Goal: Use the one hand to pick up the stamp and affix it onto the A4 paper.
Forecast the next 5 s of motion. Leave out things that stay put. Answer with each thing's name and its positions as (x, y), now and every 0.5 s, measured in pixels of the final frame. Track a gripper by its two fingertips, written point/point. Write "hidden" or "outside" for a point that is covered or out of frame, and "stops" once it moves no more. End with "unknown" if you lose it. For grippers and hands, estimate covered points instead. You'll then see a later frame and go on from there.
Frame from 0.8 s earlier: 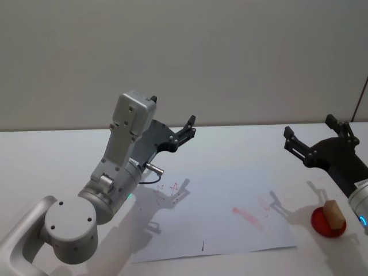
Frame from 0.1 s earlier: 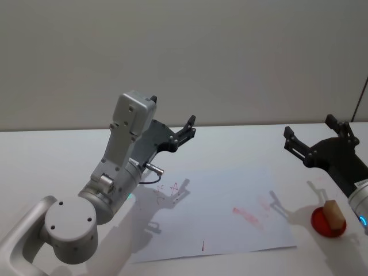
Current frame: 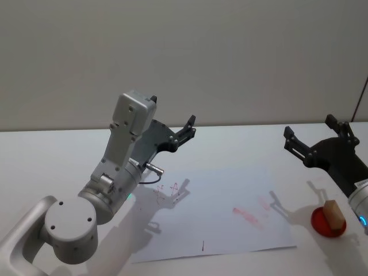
wooden block stamp: (333, 214) (333, 214) (333, 214) (333, 214) (333, 214) (333, 214) (333, 214) (334, 214) (332, 211) (321, 197) (292, 172)
robot's right gripper: (287, 132)/(326, 120) (287, 132)/(326, 120) (287, 137)/(326, 126) (306, 169)/(348, 161) (325, 195)/outside (325, 211)/(366, 205) (320, 219)/(359, 212) (324, 220)/(348, 215) (331, 219)/(340, 217) (321, 204)/(329, 201) (291, 178)/(298, 175)

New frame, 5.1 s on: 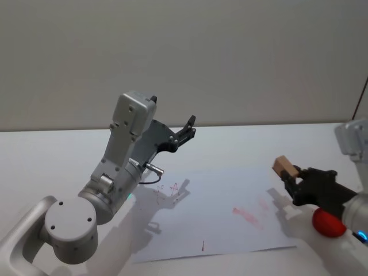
wooden block stamp: (285, 168) (257, 171) (244, 179) (240, 179) (243, 177) (254, 147) (286, 172) (318, 198) (339, 214) (344, 218) (348, 221)
round red ink pad: (329, 222) (329, 222) (329, 222) (329, 222) (329, 222) (329, 222) (331, 223) (333, 225) (335, 226) (340, 228) (343, 230)
robot's right gripper: (284, 176)/(291, 172) (256, 177)/(262, 173) (244, 183)/(249, 179) (241, 187)/(246, 183) (243, 182)/(249, 178) (256, 152)/(262, 148) (292, 158)/(299, 154) (326, 208)/(334, 205) (338, 227)/(346, 224) (335, 233)/(352, 227) (330, 237)/(358, 225)

